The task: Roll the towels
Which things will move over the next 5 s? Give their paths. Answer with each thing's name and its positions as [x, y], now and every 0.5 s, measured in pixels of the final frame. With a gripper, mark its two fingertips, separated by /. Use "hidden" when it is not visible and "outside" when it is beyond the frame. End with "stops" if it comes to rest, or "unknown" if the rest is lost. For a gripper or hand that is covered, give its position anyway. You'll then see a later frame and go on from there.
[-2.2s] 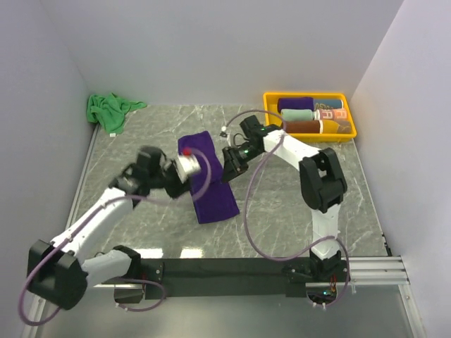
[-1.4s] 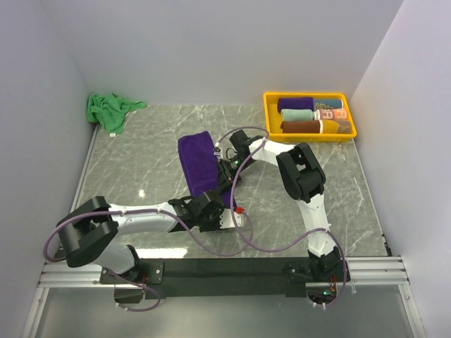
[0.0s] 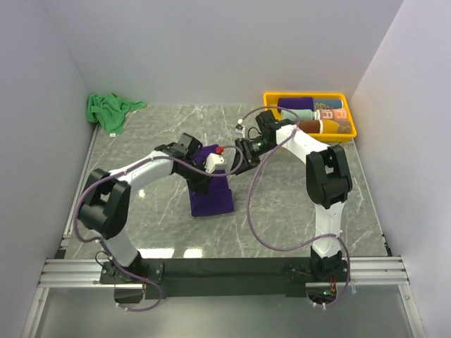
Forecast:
purple towel: [209, 181] [209, 181] [209, 181] [208, 181] [207, 181] [206, 181] [206, 179] [206, 178] [206, 179] [202, 183] [202, 187]
robot's left gripper: [209, 193]/[209, 194] [205, 187]/[208, 194] [197, 191]/[201, 203] [202, 199]/[206, 215] [197, 208]/[199, 222] [198, 210]/[198, 211] [198, 208]/[198, 209] [199, 207]/[199, 208] [198, 208]/[199, 208] [192, 212]/[194, 212] [160, 185]/[166, 187]
robot's right gripper: [230, 173]/[234, 174] [230, 180]/[234, 180] [217, 196]/[219, 196] [216, 203]/[218, 204] [212, 203]/[214, 204] [240, 156]/[244, 155] [256, 141]/[273, 129] [234, 214]/[235, 191] [212, 214]/[210, 197] [206, 210]/[206, 210] [206, 220]/[206, 220]

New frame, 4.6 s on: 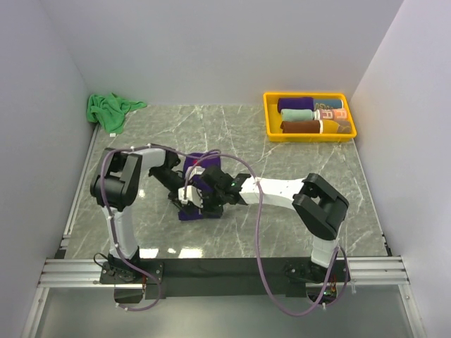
robot's left gripper: [189, 213]/[191, 214] [155, 180]/[162, 185] [181, 206]/[182, 224] [195, 208]/[195, 221] [199, 217]/[199, 220] [201, 217]/[200, 219] [201, 215]/[201, 216] [201, 215]/[201, 216] [201, 214]/[201, 215] [198, 213]/[199, 215] [179, 191]/[182, 195]
robot's right gripper: [205, 215]/[205, 215] [206, 217]/[206, 217] [205, 217]/[205, 217] [205, 215]/[205, 215] [208, 205]/[212, 204] [246, 159]/[248, 158] [256, 201]/[257, 200] [218, 216]/[219, 206] [211, 217]/[210, 210] [207, 215]/[207, 215] [206, 222]/[206, 222]

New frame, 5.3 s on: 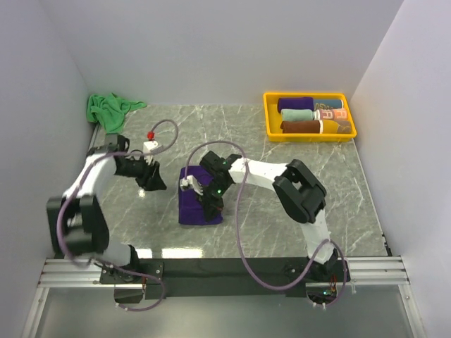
robot's left gripper: [163, 181]/[167, 187] [180, 203]/[182, 220] [196, 208]/[196, 220] [195, 214]/[195, 214] [195, 211]/[195, 211] [195, 209]/[195, 209] [194, 210]/[194, 210] [189, 204]/[190, 204] [148, 174]/[152, 176] [180, 200]/[182, 214] [197, 205]/[196, 217]
robot's right gripper: [206, 220]/[206, 220] [205, 216]/[205, 216] [205, 215]/[205, 215] [210, 198]/[213, 196] [248, 169]/[250, 167] [227, 204]/[229, 194] [203, 217]/[202, 205] [202, 210]/[202, 210] [201, 210]/[201, 210] [204, 211]/[204, 211] [205, 214]/[205, 214]

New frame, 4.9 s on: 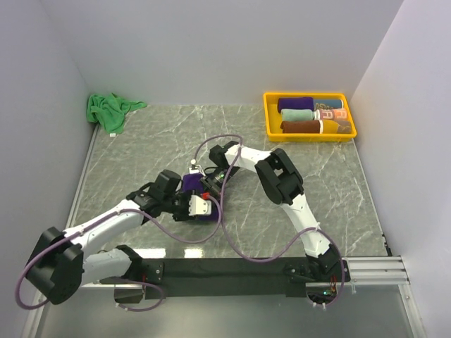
purple towel: [202, 197] [201, 197] [201, 198] [201, 198] [201, 197] [200, 197] [199, 197] [201, 196] [204, 201] [205, 206] [207, 207]
robot's left gripper: [196, 202]/[196, 215] [198, 213]/[198, 214] [199, 213]/[199, 214] [198, 207]/[199, 208] [199, 207]/[199, 207] [197, 206]/[198, 206] [161, 170]/[165, 172] [179, 195]/[183, 209] [197, 206]/[196, 218] [201, 213]/[201, 213] [202, 211]/[202, 211]
robot's right gripper: [205, 214]/[205, 214] [207, 211]/[208, 211] [246, 173]/[249, 170] [260, 200]/[264, 194] [209, 206]/[209, 195] [204, 206]/[204, 206] [203, 206]/[203, 206] [205, 204]/[205, 204] [206, 210]/[206, 210] [214, 202]/[216, 201] [249, 167]/[253, 165]

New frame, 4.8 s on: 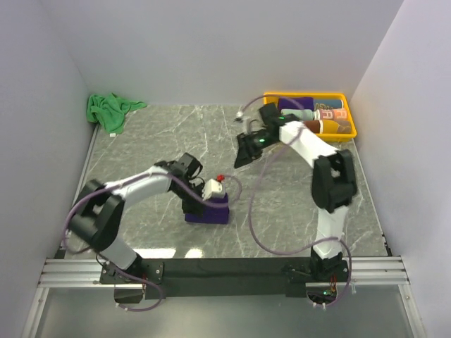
robot's left gripper: [201, 216]/[201, 216] [202, 201]/[202, 201] [203, 200]/[203, 200] [203, 200]/[204, 200] [179, 181]/[183, 182] [173, 194]/[178, 207] [193, 203]/[194, 217] [201, 209]/[201, 211] [204, 204]/[204, 204] stops
robot's right gripper: [234, 168]/[237, 165] [257, 190]/[262, 186] [221, 202]/[224, 186] [215, 208]/[214, 196] [214, 201]/[214, 200] [207, 207]/[207, 206] [206, 212]/[206, 211] [214, 205]/[216, 203] [250, 172]/[255, 165] [223, 210]/[225, 190] [212, 215]/[212, 197]

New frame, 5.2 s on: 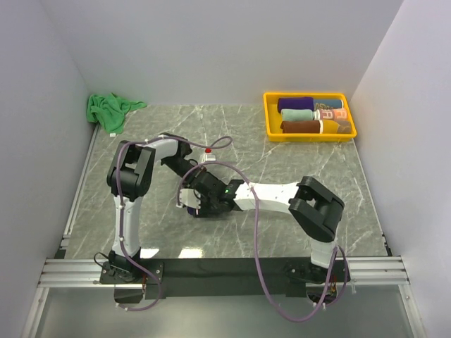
purple towel: [209, 204] [211, 201] [230, 180] [278, 112] [302, 85] [301, 91] [297, 103] [296, 104] [296, 104] hidden hidden
robot's left gripper: [205, 202]/[205, 202] [200, 196]/[201, 197] [174, 168]/[180, 173] [167, 153]/[180, 163] [158, 152]/[174, 164] [155, 156]/[172, 166] [154, 156]/[172, 167] [155, 158]/[172, 168] [153, 157]/[171, 167] [112, 128]/[134, 128] [103, 123]/[121, 123]
robot's right gripper: [211, 211]/[211, 197] [210, 202]/[210, 201] [233, 186]/[233, 183] [281, 118]/[283, 114] [303, 89]/[305, 86] [298, 98]/[299, 94] [297, 104]/[298, 101] [298, 107]/[301, 96] [299, 115]/[305, 96] [270, 110]/[284, 90] [266, 138]/[281, 121]

